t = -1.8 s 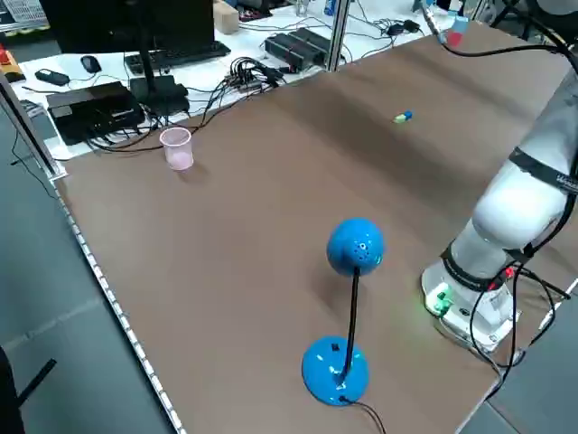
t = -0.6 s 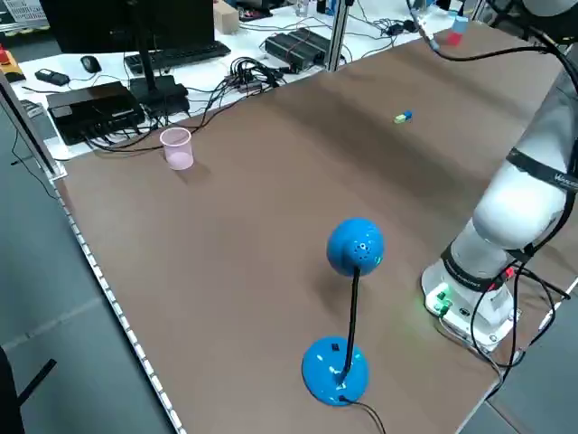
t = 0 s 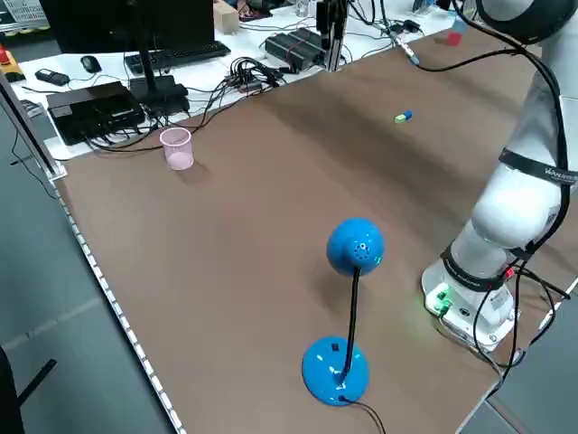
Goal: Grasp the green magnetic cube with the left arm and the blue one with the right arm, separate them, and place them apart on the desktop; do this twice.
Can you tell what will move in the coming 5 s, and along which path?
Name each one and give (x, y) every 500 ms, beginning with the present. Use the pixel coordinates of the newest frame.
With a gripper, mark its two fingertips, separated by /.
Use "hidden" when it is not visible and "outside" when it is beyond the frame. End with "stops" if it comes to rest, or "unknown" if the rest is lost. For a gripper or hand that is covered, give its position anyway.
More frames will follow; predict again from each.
left gripper: (321, 34)/(326, 50) (339, 51)/(350, 64) (354, 66)/(369, 78) (368, 79)/(384, 91) (380, 91)/(397, 104) (385, 98)/(402, 110) (389, 106)/(406, 117) (392, 111)/(408, 122) (393, 112)/(409, 124) stops
right gripper: outside outside outside outside (426, 89)/(438, 81) (420, 95)/(433, 91) (414, 102)/(428, 101) (410, 107)/(424, 109) (409, 109)/(423, 112) (408, 111)/(422, 116) (407, 112)/(420, 118)

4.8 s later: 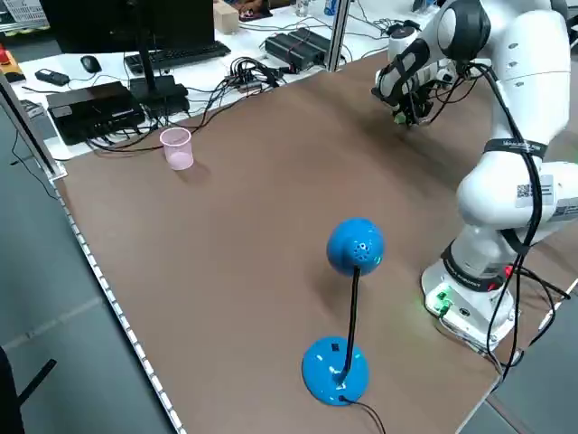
left gripper: (394, 115)/(409, 127) (394, 116)/(407, 126) (395, 117)/(406, 125) (396, 118)/(404, 125) (396, 119)/(404, 125) (396, 120)/(403, 126) (396, 120)/(403, 126) (392, 120)/(398, 125) (371, 113)/(377, 118) (345, 105)/(351, 110) (320, 97)/(325, 102)

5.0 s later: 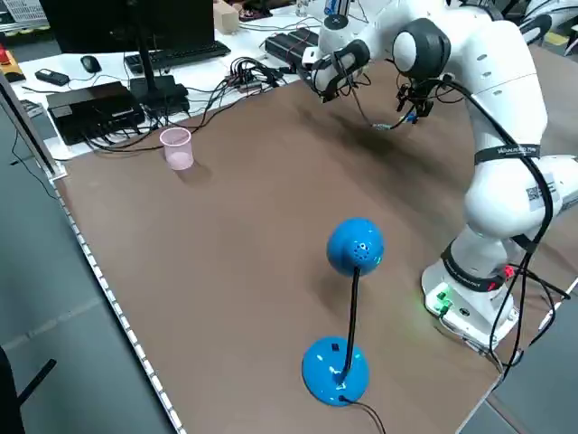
left gripper: (320, 97)/(325, 102) (338, 96)/(347, 105) (356, 94)/(369, 108) (375, 102)/(391, 115) (385, 108)/(400, 120) (392, 112)/(406, 123) (396, 115)/(410, 126) (398, 116)/(410, 127) (399, 118)/(409, 126) stops

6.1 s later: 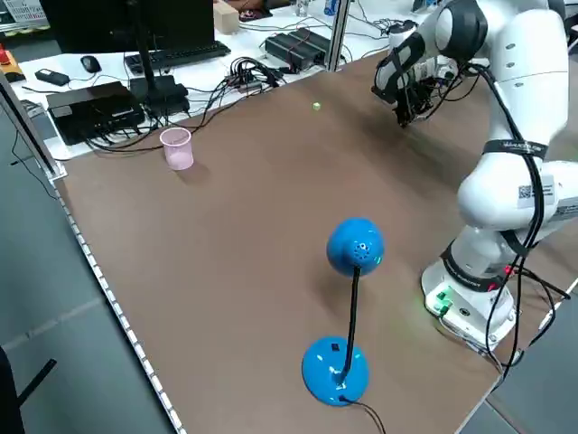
green magnetic cube: hidden hidden (426, 151) (433, 171) (441, 191) stops
left gripper: (398, 122)/(405, 128) (410, 135)/(416, 140) (422, 148)/(429, 152) (438, 161)/(447, 163) (454, 175)/(466, 175) (431, 145)/(447, 149) (405, 113)/(423, 121) (400, 112)/(418, 122) (397, 112)/(414, 124) stops
right gripper: (409, 114)/(415, 122) (408, 113)/(416, 122) (409, 111)/(419, 120) (415, 103)/(426, 111) (421, 96)/(434, 103) (427, 88)/(441, 96) (430, 83)/(445, 92) (421, 92)/(435, 100) (414, 100)/(427, 108) (412, 105)/(424, 112) (410, 109)/(422, 116)

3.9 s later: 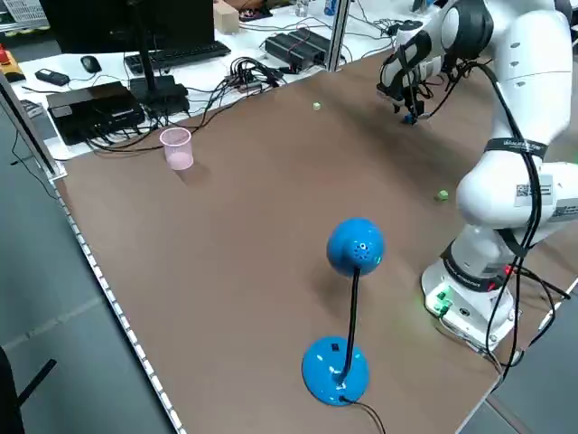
left gripper: (396, 112)/(414, 124) (398, 113)/(414, 125) (399, 115)/(414, 125) (400, 116)/(413, 126) (402, 119)/(411, 125) (401, 119)/(408, 124) (400, 117)/(406, 123) (398, 116)/(404, 122) (398, 113)/(404, 119) stops
right gripper: (415, 99)/(427, 107) (413, 104)/(425, 111) (411, 108)/(423, 115) (409, 112)/(420, 119) (411, 114)/(419, 119) (413, 109)/(420, 114) (415, 103)/(422, 107) (417, 98)/(423, 103) (413, 101)/(420, 106) (410, 104)/(416, 110) (409, 105)/(415, 111)

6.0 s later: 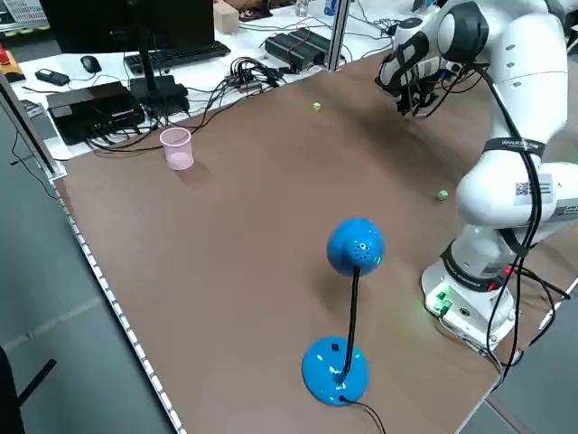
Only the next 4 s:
blue magnetic cube: hidden hidden hidden hidden (440, 101) (467, 112) (489, 120) hidden hidden
left gripper: (398, 110)/(404, 116) (398, 110)/(404, 116) (398, 111)/(404, 116) (398, 112)/(404, 117) (398, 108)/(406, 115) (396, 99)/(409, 109) (390, 86)/(405, 99) (366, 57)/(377, 69) (343, 28)/(348, 39)
right gripper: (407, 106)/(414, 111) (407, 106)/(414, 111) (411, 104)/(417, 109) (421, 98)/(426, 104) (437, 99)/(443, 105) (464, 110)/(470, 116) (487, 121)/(493, 127) (494, 132)/(500, 138) (502, 142)/(507, 149)

